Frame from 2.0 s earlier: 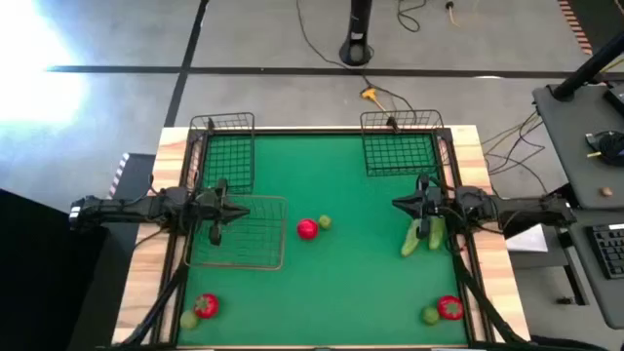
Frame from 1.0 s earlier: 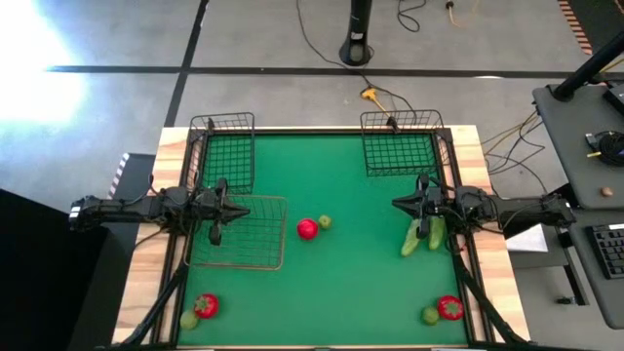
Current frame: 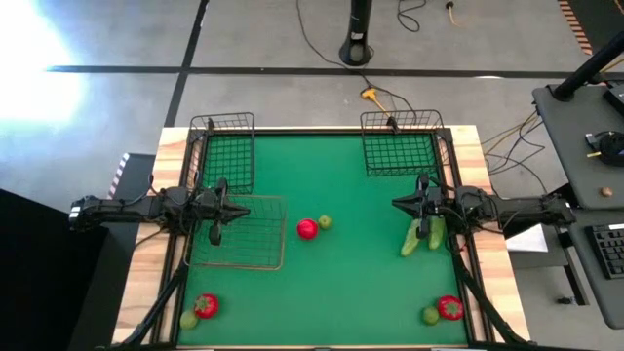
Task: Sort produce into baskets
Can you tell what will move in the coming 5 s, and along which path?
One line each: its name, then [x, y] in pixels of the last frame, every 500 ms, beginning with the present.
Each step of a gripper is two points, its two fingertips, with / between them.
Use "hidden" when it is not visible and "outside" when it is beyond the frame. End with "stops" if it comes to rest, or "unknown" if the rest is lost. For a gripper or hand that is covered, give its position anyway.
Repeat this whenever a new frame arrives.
robot's left gripper: [250, 212]/[250, 212] [250, 212]/[250, 212] [248, 208]/[248, 208] [248, 177]/[248, 177] [303, 180]/[303, 180] [320, 185]/[321, 188] [311, 193]/[316, 211] [314, 210]/[318, 235] [307, 215]/[310, 239] [306, 219]/[308, 241] [309, 223]/[311, 240]

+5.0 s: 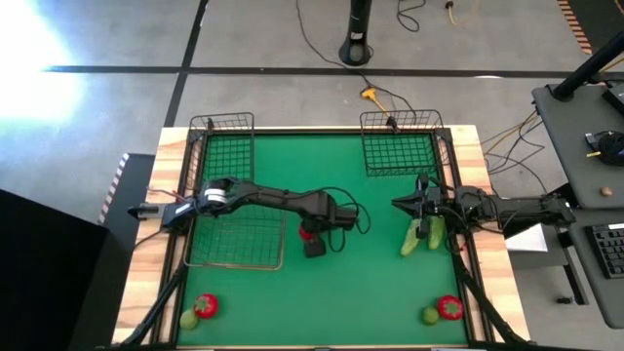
smooth red tomato: [308, 230] hidden [242, 218] [243, 229] [243, 231] hidden [244, 229] stops
robot's left gripper: [309, 223]/[311, 240] [289, 198]/[297, 217] [239, 211]/[255, 220] [233, 231]/[251, 235] [239, 218]/[259, 229] [236, 246]/[256, 259] [207, 288]/[230, 303] [195, 293]/[216, 308] [194, 298]/[214, 312] [197, 302]/[217, 316] [202, 307]/[218, 318]

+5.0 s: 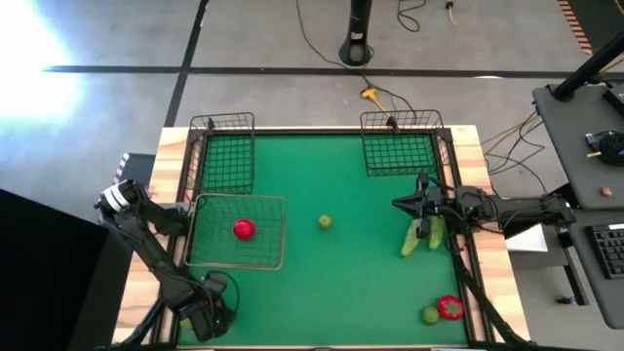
red tomato with green stem: hidden [231, 294] hidden [228, 235] [227, 237] [221, 236] stops
robot's left gripper: [202, 307]/[218, 318] [228, 292]/[244, 306] [233, 227]/[251, 239] [223, 229]/[241, 236] [219, 236]/[238, 243] [209, 234]/[229, 238] [212, 230]/[235, 235] [229, 210]/[252, 219] [269, 218]/[287, 237] [300, 210]/[315, 229] [320, 198]/[333, 218]

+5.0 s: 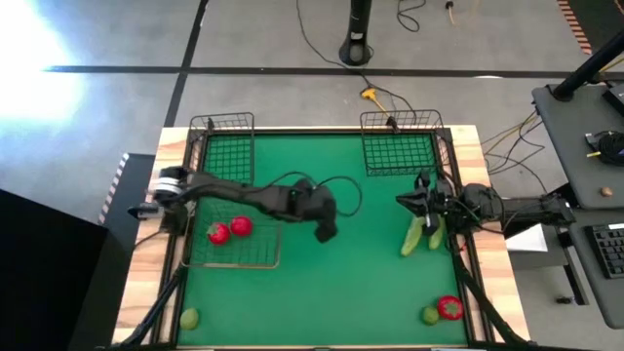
robot's left gripper: [320, 198]/[333, 218] [323, 206]/[335, 225] [322, 212]/[334, 229] [323, 215]/[331, 227] [322, 211]/[328, 221] [281, 167]/[291, 176] [227, 144]/[238, 148] [228, 142]/[235, 150] [229, 151]/[234, 159] [228, 144]/[238, 156] [246, 165]/[254, 181]

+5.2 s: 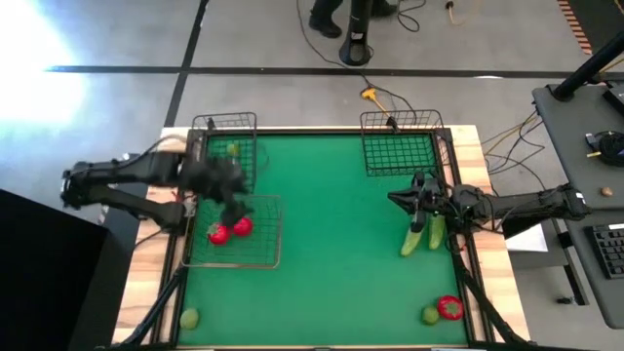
robot's left gripper: [250, 195]/[255, 211] [237, 292]/[241, 311] [198, 317]/[209, 335] [184, 313]/[194, 332] [185, 313]/[194, 331] [183, 321]/[192, 339] [185, 328]/[189, 337] [215, 309]/[219, 320] [240, 195]/[247, 205] [223, 152]/[233, 157] [225, 163]/[234, 168]

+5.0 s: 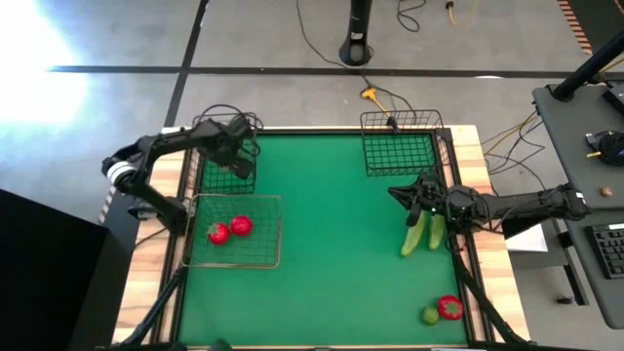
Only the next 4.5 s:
robot's left gripper: [225, 163]/[234, 168] [221, 162]/[231, 168] [224, 147]/[239, 154] [257, 170]/[265, 185] [265, 218]/[270, 238] [276, 227]/[281, 249] [282, 235]/[287, 257] stops
robot's right gripper: [387, 191]/[388, 190] [387, 191]/[387, 191] [387, 181]/[387, 181] [374, 213]/[374, 213] [387, 232]/[387, 230] [408, 239]/[402, 226] [417, 241]/[408, 229] [412, 239]/[407, 231] [382, 192]/[380, 182] [390, 127]/[396, 121]

